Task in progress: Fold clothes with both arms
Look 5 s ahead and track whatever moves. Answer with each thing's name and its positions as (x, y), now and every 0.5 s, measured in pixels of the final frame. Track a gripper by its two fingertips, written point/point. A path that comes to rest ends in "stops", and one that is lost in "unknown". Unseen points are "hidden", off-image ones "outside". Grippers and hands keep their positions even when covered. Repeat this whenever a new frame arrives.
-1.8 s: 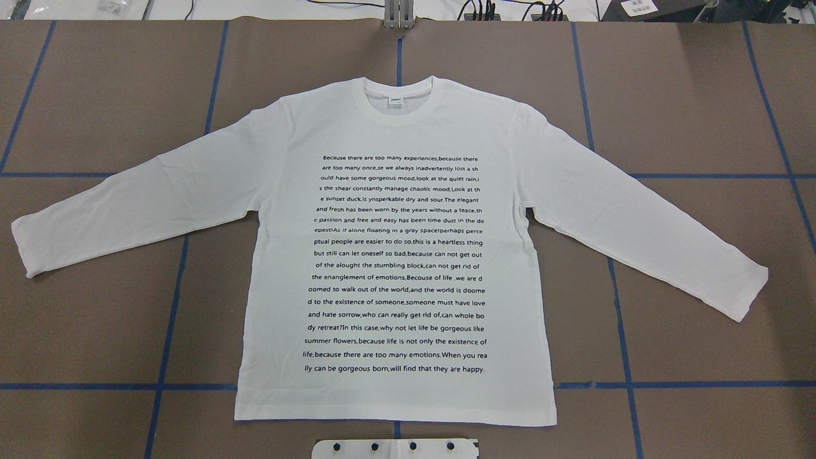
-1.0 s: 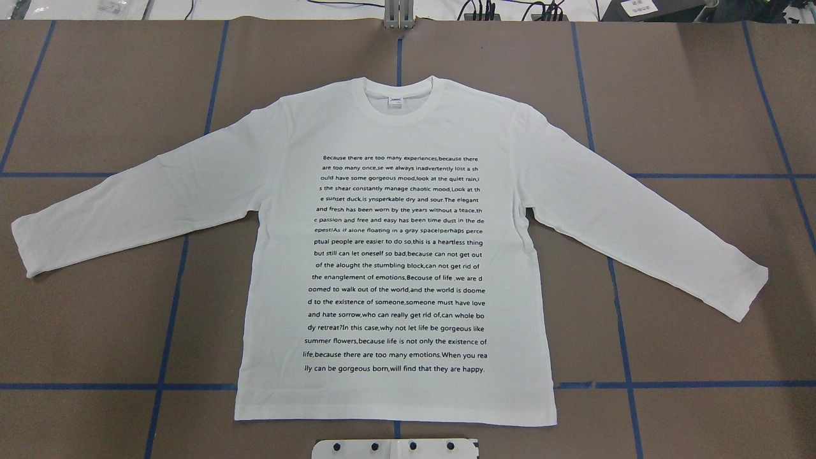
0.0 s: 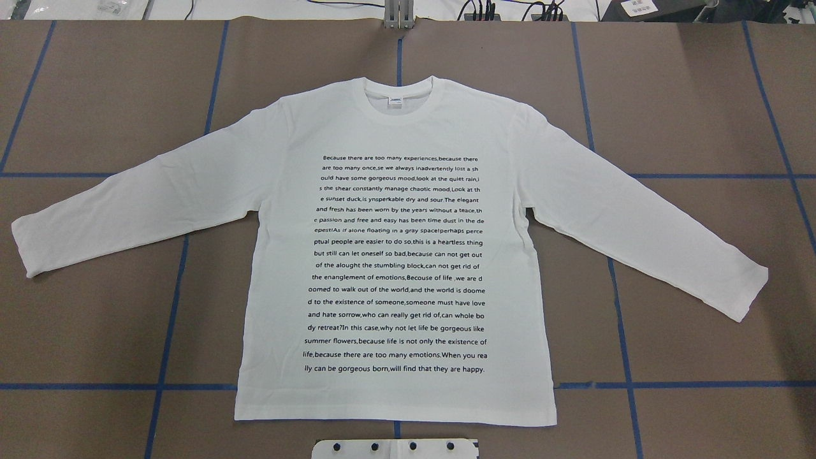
white long-sleeved printed shirt: (394, 242) (394, 242) (394, 242) (394, 242) (394, 242) (394, 242) (394, 242) (394, 242) (394, 241) (390, 239) (376, 238)
robot's right gripper: outside (785, 214)/outside (743, 247)/(782, 246) (740, 262)/(778, 261) (741, 264)/(775, 263) (741, 266)/(766, 266) (742, 268)/(764, 267) (751, 266)/(752, 266) (758, 247)/(759, 247) (711, 168)/(712, 168) (578, 82)/(579, 82)

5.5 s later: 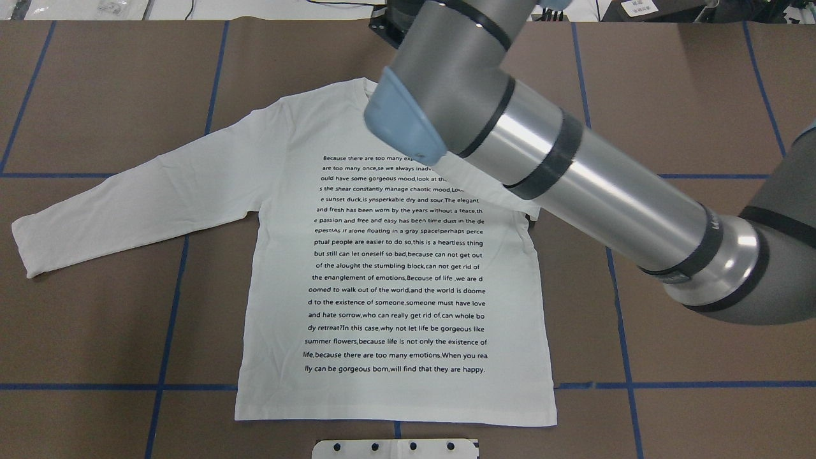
robot's left gripper: outside outside outside outside outside outside outside outside/(10, 252) (9, 241)/(36, 275) (19, 250)/(40, 278) (23, 255)/(42, 280)
robot's right gripper: (419, 65)/(421, 65) (315, 112)/(316, 112) (284, 113)/(287, 113) (251, 95)/(282, 102) (282, 65)/(335, 78) (388, 48)/(443, 55) (562, 80)/(615, 73) (672, 116)/(724, 102) (682, 119)/(733, 105) stops

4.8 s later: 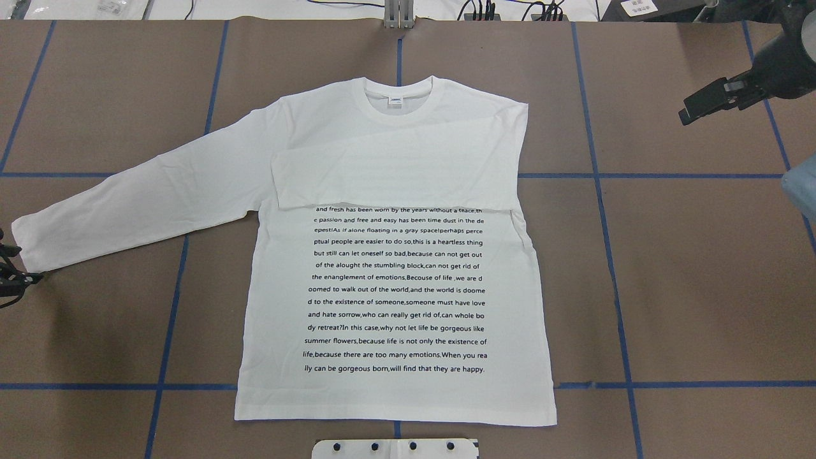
white long-sleeved printed shirt: (363, 246) (363, 246) (363, 246) (366, 245) (373, 244) (380, 244) (390, 249) (394, 252) stops
robot's left gripper: (21, 253)/(41, 279) (26, 258)/(42, 279) (39, 266)/(40, 266) (35, 218)/(36, 218) (69, 115)/(70, 116) (170, 50)/(171, 50) (316, 64)/(317, 64) (419, 110)/(420, 110) (466, 165)/(467, 165) (467, 182)/(489, 187) (378, 137)/(425, 155)
robot's right gripper: (683, 119)/(735, 105) (683, 120)/(735, 105) (682, 119)/(734, 105) (682, 119)/(734, 105) (682, 118)/(734, 105) (682, 119)/(735, 105) (683, 119)/(736, 106) (684, 120)/(737, 108) (685, 121)/(738, 109) (681, 119)/(734, 107) (624, 114)/(678, 104)

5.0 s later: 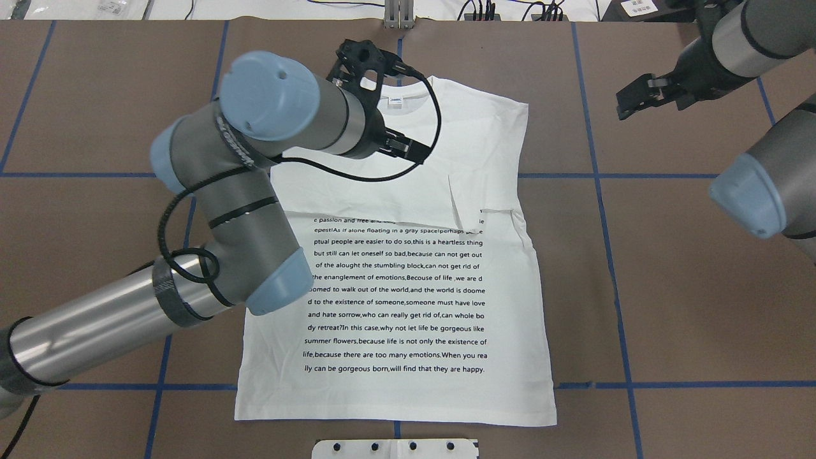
robot's left gripper: (367, 131)/(414, 150) (248, 68)/(291, 102) (210, 55)/(253, 97) (199, 59)/(242, 101) (198, 60)/(242, 102) (198, 60)/(242, 102) (200, 63)/(244, 104) (202, 67)/(246, 107) (219, 108)/(270, 131) (225, 206)/(279, 215) (237, 310)/(292, 312)
robot's right gripper: (617, 115)/(670, 106) (530, 142)/(582, 136) (454, 177)/(502, 171) (437, 196)/(483, 188) (452, 209)/(496, 200) (458, 215)/(500, 205) (499, 222)/(540, 209) (548, 195)/(590, 180) (550, 172)/(603, 167) (564, 212)/(619, 224) (556, 292)/(612, 302)

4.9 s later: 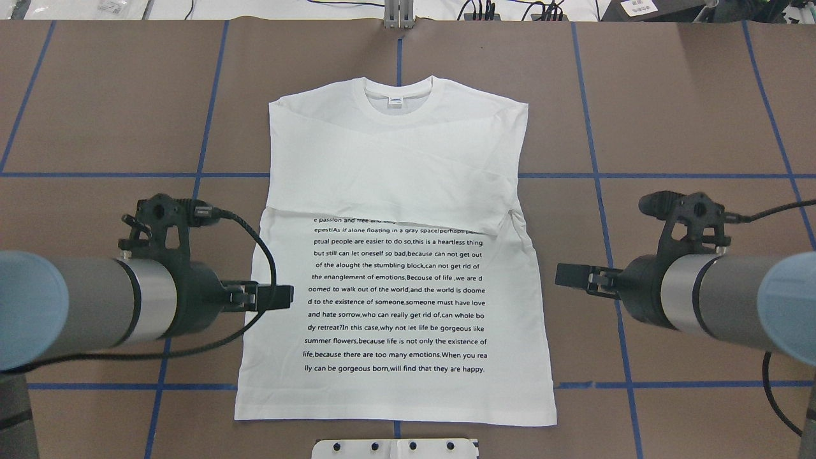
robot's left gripper: (236, 289)/(290, 293) (232, 389)/(286, 386) (227, 413)/(277, 408) (234, 412)/(273, 408) (235, 408)/(271, 407) (234, 405)/(269, 406) (233, 406)/(267, 407) (244, 407)/(260, 407) (256, 406)/(257, 406) (270, 388)/(271, 388) (273, 384)/(275, 384)
robot's right gripper: (558, 276)/(614, 287) (546, 340)/(601, 347) (540, 350)/(596, 356) (539, 352)/(595, 358) (539, 352)/(594, 358) (539, 352)/(594, 358) (539, 352)/(594, 358) (539, 352)/(594, 358) (540, 356)/(595, 363) (544, 381)/(594, 388) (527, 395)/(562, 399)

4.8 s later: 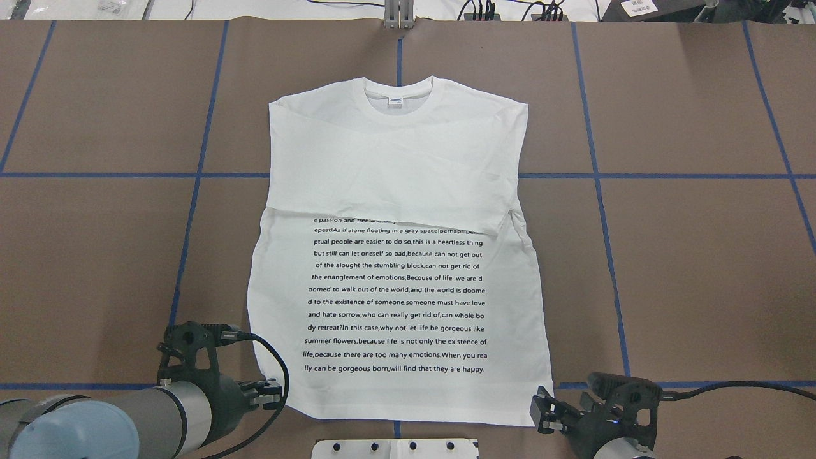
white long-sleeved printed shirt: (398, 255) (398, 255) (398, 255) (398, 255) (398, 255) (398, 255) (398, 255) (398, 255) (398, 256) (403, 258) (410, 269)
robot's left gripper: (273, 384)/(274, 384) (273, 383)/(275, 383) (274, 383)/(276, 383) (275, 383)/(277, 383) (275, 383)/(276, 383) (275, 383)/(277, 383) (275, 383)/(277, 383) (276, 383)/(277, 383) (276, 383)/(277, 383) (277, 383)/(278, 383) (256, 379)/(257, 379)
robot's right gripper: (539, 391)/(582, 396) (523, 396)/(557, 400) (526, 396)/(560, 400) (529, 396)/(557, 399) (538, 400)/(546, 401) (546, 400)/(554, 401) (529, 405)/(570, 409) (523, 407)/(559, 410) (531, 406)/(550, 407) (542, 403)/(545, 404) (586, 399)/(590, 400)

